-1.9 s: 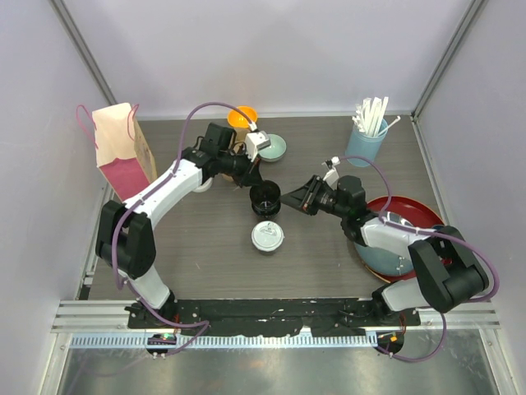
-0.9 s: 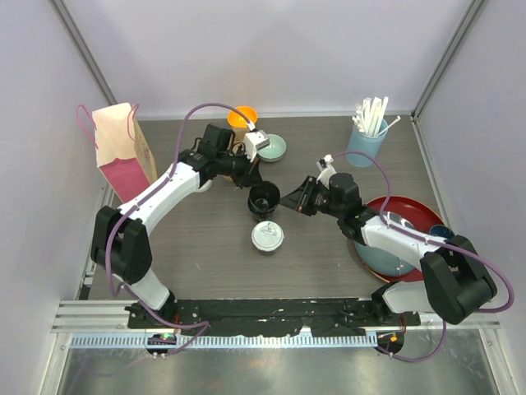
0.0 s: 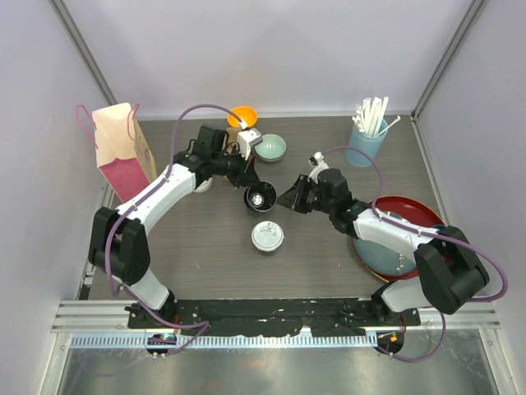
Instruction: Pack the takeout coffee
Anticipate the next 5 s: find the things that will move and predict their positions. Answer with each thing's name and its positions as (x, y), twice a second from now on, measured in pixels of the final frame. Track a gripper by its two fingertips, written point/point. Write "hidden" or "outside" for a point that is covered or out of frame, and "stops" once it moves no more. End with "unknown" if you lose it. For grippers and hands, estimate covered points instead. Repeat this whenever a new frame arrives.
robot's left gripper: (260, 182)/(260, 182) (258, 185)/(258, 185) (258, 185)/(258, 185) (258, 186)/(258, 186) (258, 186)/(258, 186) (257, 186)/(258, 187) (257, 184)/(257, 184) (247, 175)/(258, 185) (231, 187)/(238, 189) (241, 192)/(247, 192) (244, 194)/(249, 193)
robot's right gripper: (276, 201)/(278, 201) (276, 175)/(284, 173) (271, 187)/(277, 183) (269, 189)/(271, 188) (268, 189)/(275, 184) (268, 188)/(270, 186) (269, 185)/(269, 185) stops

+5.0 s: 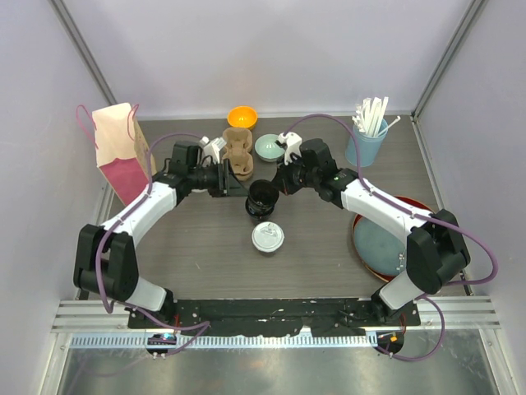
dark translucent cup: (262, 197) (261, 196) (261, 194) (262, 182) (243, 188) (222, 227) (219, 232) stops
robot's left gripper: (244, 193)/(249, 193) (242, 195)/(247, 195) (239, 197)/(244, 197) (230, 183)/(238, 186) (191, 170)/(207, 175) (179, 176)/(197, 181) (181, 183)/(198, 189) (190, 184)/(202, 191) (201, 175)/(207, 182) (203, 177)/(208, 183) (203, 180)/(205, 182)
robot's right gripper: (272, 184)/(272, 184) (271, 184)/(271, 184) (267, 178)/(267, 178) (272, 174)/(272, 174) (253, 168)/(253, 168) (225, 216)/(225, 216) (221, 217)/(223, 215) (218, 218)/(225, 206) (229, 211)/(232, 193) (234, 217)/(237, 200) (235, 218)/(238, 201)

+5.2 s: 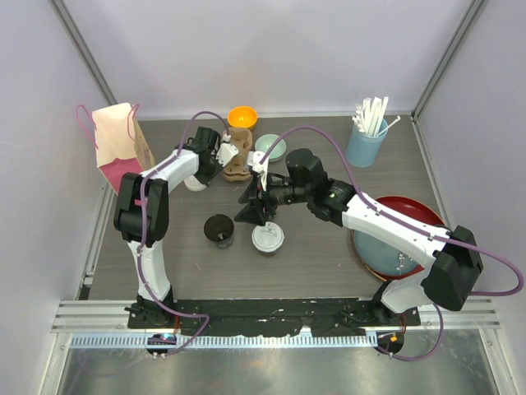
white cup lid: (196, 178) (196, 179) (204, 190) (211, 201) hidden hidden hidden hidden hidden hidden hidden
robot's left gripper: (204, 180)/(204, 181) (202, 178)/(203, 178) (203, 172)/(203, 173) (213, 201)/(213, 202) (220, 231)/(220, 232) (223, 230)/(223, 231) (224, 235)/(224, 236) stops
robot's right gripper: (235, 218)/(238, 202) (236, 220)/(239, 204) (239, 220)/(242, 204) (253, 219)/(258, 201) (262, 224)/(267, 206) (262, 223)/(268, 205) (262, 224)/(268, 206) stops

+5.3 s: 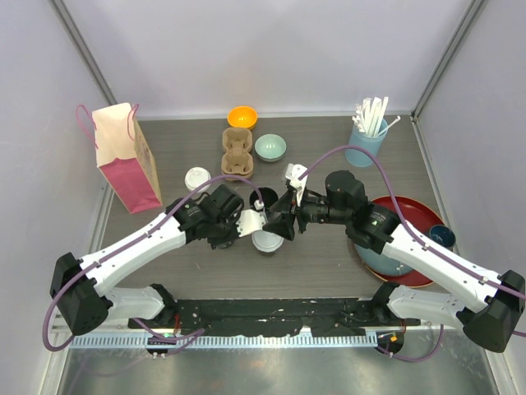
robot's left gripper: (224, 237)/(224, 237) (222, 233)/(222, 233) (222, 233)/(222, 233) (221, 236)/(221, 236) (221, 233)/(222, 238) (221, 223)/(224, 234) (188, 187)/(202, 197) (180, 188)/(195, 191) (189, 192)/(203, 194) stops
robot's right gripper: (264, 226)/(270, 209) (264, 227)/(269, 209) (263, 227)/(269, 209) (263, 227)/(269, 209) (263, 227)/(269, 210) (263, 228)/(269, 210) (248, 209)/(253, 192) (220, 248)/(216, 236) (219, 244)/(216, 234) stops

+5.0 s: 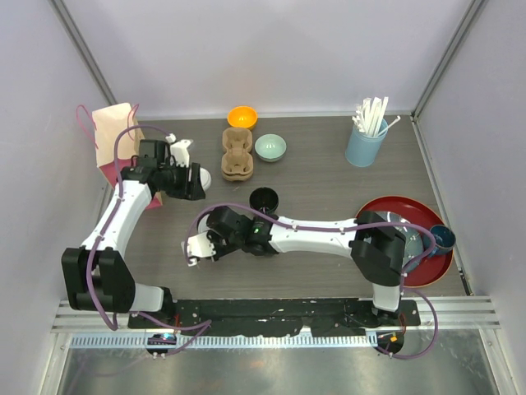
white cup lid: (213, 225) (212, 225) (210, 225) (217, 216) (224, 213) (230, 219) (236, 223) (240, 222) (243, 222) stops
robot's left gripper: (191, 193)/(205, 195) (193, 196)/(205, 198) (193, 197)/(197, 197) (196, 215)/(198, 215) (217, 228)/(218, 229) (209, 221)/(211, 222) (208, 221)/(210, 221) (208, 221)/(210, 221) (205, 214)/(213, 217) (222, 195)/(228, 203) (238, 197)/(240, 207)
robot's right gripper: (217, 242)/(216, 236) (217, 239)/(216, 236) (216, 240)/(215, 236) (220, 230)/(220, 227) (232, 225)/(232, 222) (231, 227)/(231, 224) (231, 233)/(231, 233) (229, 232)/(229, 231) (243, 205)/(246, 196) (251, 205)/(256, 196) (254, 207)/(259, 198)

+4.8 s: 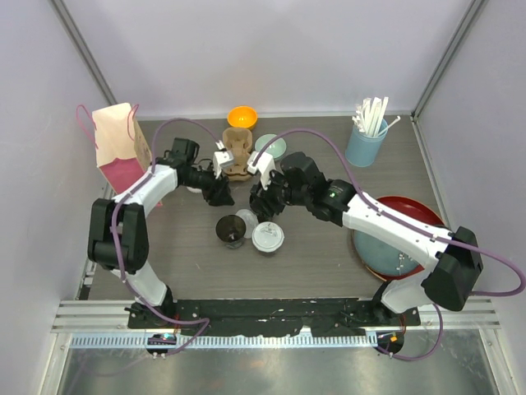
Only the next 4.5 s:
dark translucent cup: (231, 231) (231, 231) (231, 231) (215, 241) (198, 252) (193, 254) stops
white cup lid: (245, 223) (245, 223) (245, 223) (244, 224) (241, 209) (235, 198) (208, 220) (199, 233) (196, 238) (195, 239)
robot's left gripper: (231, 193)/(235, 203) (242, 196)/(243, 206) (242, 209)/(241, 219) (243, 214)/(243, 215) (237, 198)/(237, 198) (230, 185)/(230, 186) (203, 200)/(203, 200) (195, 213)/(195, 213) (196, 218)/(196, 219) (197, 217)/(197, 217)
robot's right gripper: (252, 206)/(257, 196) (255, 207)/(260, 198) (257, 210)/(262, 200) (258, 213)/(263, 203) (259, 212)/(264, 202) (257, 204)/(267, 190) (243, 219)/(248, 198) (217, 252)/(216, 228) (201, 249)/(200, 233) (196, 245)/(196, 245)

